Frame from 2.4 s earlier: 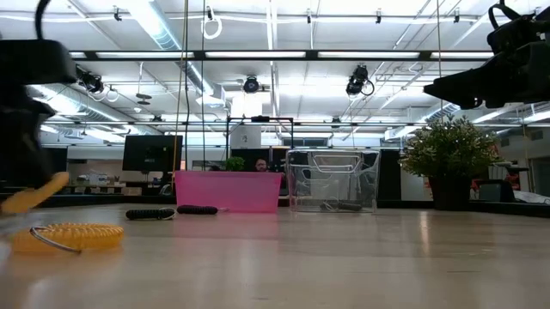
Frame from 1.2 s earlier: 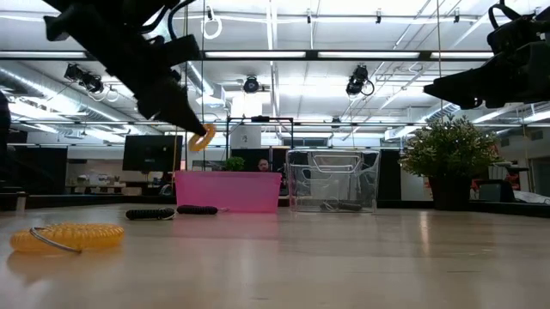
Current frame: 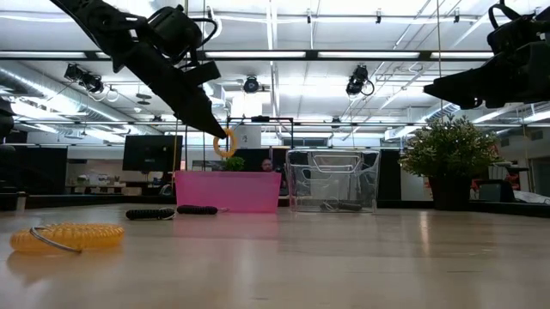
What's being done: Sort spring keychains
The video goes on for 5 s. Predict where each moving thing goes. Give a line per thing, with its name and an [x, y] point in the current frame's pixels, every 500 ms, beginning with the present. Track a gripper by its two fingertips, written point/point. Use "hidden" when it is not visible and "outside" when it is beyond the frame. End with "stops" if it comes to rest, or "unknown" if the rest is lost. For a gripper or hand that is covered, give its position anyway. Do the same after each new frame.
orange spring keychain: [224, 143] [235, 205] stops
orange spring keychain: [67, 238] [67, 238] [67, 238] [67, 238] [67, 238] [67, 238] [70, 236] [85, 230] [146, 204] [186, 178] [191, 149]
robot's left gripper: [221, 141]/[223, 143] [215, 143]/[219, 149] [210, 150]/[211, 154] [184, 159]/[176, 156] [131, 146]/[104, 137] [123, 149]/[82, 134] [132, 228]/[91, 243] [106, 264]/[81, 273] [149, 228]/[149, 228] [199, 158]/[199, 158] [198, 148]/[198, 148]

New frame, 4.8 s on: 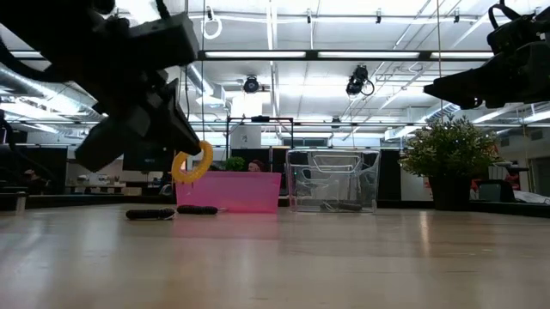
orange spring keychain: [192, 162] [189, 130] [200, 120] [211, 113] [214, 116] [212, 124] [211, 145] [212, 177] [213, 197] stops
robot's left gripper: [198, 155]/[198, 155] [194, 126]/[194, 126] [203, 117]/[203, 117] [214, 117]/[214, 117] [212, 118]/[213, 119] [209, 119]/[214, 122] [208, 125]/[211, 127] [205, 127]/[207, 129] [176, 142]/[171, 140] [152, 160]/[144, 156] [155, 204]/[145, 208]

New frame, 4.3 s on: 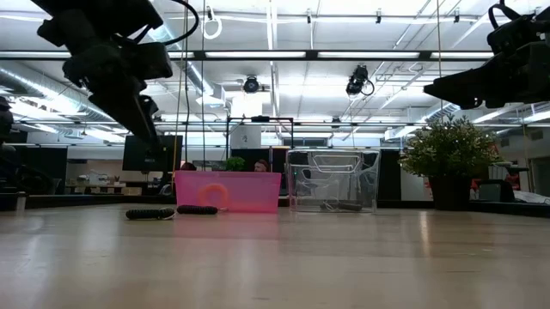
black spring keychain: [150, 214] [155, 214] [160, 214] [165, 214] [190, 197] [276, 121] [300, 98] [319, 114] [324, 196] [327, 205] [327, 205]
robot's left gripper: [158, 154]/[150, 149] [156, 183]/[147, 184] [160, 223]/[152, 229] [161, 224]/[154, 227] [186, 214]/[186, 214] [270, 127]/[270, 127] [283, 92]/[283, 92] [310, 97]/[310, 97] [302, 110]/[310, 104] [286, 134]/[291, 127] [223, 159]/[218, 155]

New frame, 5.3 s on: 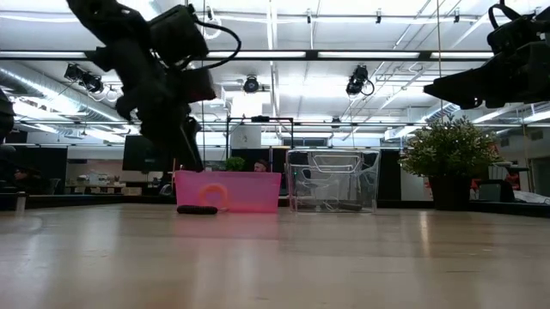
orange spring keychain: [235, 205] [235, 205] [237, 205] [239, 206] [244, 206] [248, 207] stops
orange spring keychain: [213, 197] [213, 197] [215, 197] [216, 197] [222, 197] [229, 197] stops
black spring keychain: [198, 209] [198, 209] [204, 209] [201, 209] [202, 207] [241, 166] [297, 101] [299, 80] [306, 107] [337, 191] [339, 202]
pink plastic bin: [228, 191] [228, 191] [228, 191] [231, 191] [238, 191] [242, 191] stops
robot's left gripper: [200, 178]/[194, 177] [187, 192]/[184, 196] [194, 214]/[191, 219] [188, 227]/[185, 230] [188, 224]/[188, 224] [226, 187]/[226, 187] [293, 114]/[293, 114] [299, 88]/[299, 88] [307, 108]/[307, 108] [325, 121]/[328, 114] [327, 131]/[334, 114]

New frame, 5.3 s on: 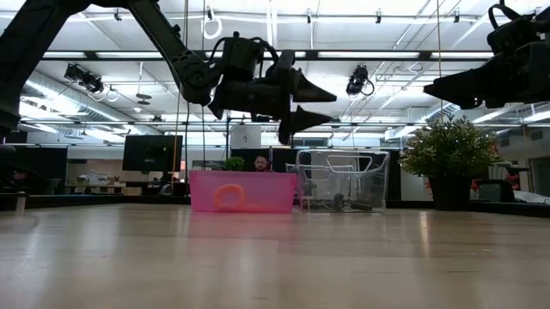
robot's left gripper: [330, 123]/[334, 105] [315, 115]/[318, 99] [213, 96]/[206, 81] [186, 77]/[180, 62] [160, 48]/[153, 31] [143, 25]/[130, 4] [145, 39]/[127, 20] [148, 96]/[131, 88] [148, 98]/[132, 88] [149, 91]/[133, 80] [149, 90]/[133, 80]

